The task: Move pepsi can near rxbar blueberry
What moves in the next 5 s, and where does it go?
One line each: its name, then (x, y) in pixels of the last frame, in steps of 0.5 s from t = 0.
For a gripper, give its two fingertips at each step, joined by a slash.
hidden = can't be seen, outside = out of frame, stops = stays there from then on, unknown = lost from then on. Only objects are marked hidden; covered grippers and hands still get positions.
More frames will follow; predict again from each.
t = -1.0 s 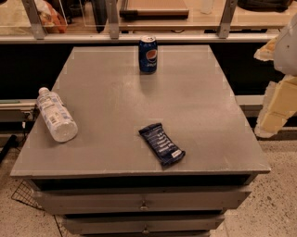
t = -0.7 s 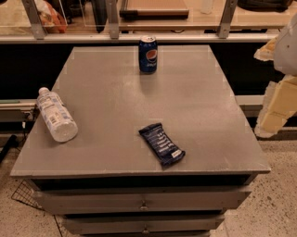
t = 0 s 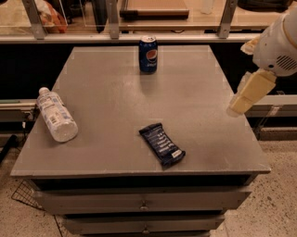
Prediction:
blue Pepsi can: (148, 55) (148, 55) (148, 55) (148, 55) (148, 55) (148, 55) (148, 55) (148, 55) (148, 55) (152, 53) (155, 51)
robot gripper with cream fingers: (231, 112)/(243, 49) (214, 97)/(234, 42) (199, 90)/(224, 41) (185, 88)/(213, 44) (171, 87)/(203, 47) (152, 83)/(186, 49) (144, 75)/(178, 44) (138, 67)/(170, 38) (137, 59)/(164, 34) (142, 55)/(158, 40) (146, 52)/(156, 42)

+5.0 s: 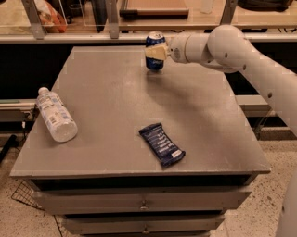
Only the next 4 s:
blue Pepsi can: (155, 51) (160, 53) (170, 62) (183, 84) (191, 97) (195, 105) (195, 102) (198, 104) (200, 106)
robot gripper with cream fingers: (146, 52)/(156, 42) (151, 54)/(162, 43) (158, 64)/(171, 50) (170, 87)/(184, 67) (178, 100)/(193, 81) (182, 109)/(197, 90) (183, 106)/(197, 90) (183, 117)/(210, 84) (199, 120)/(228, 76)

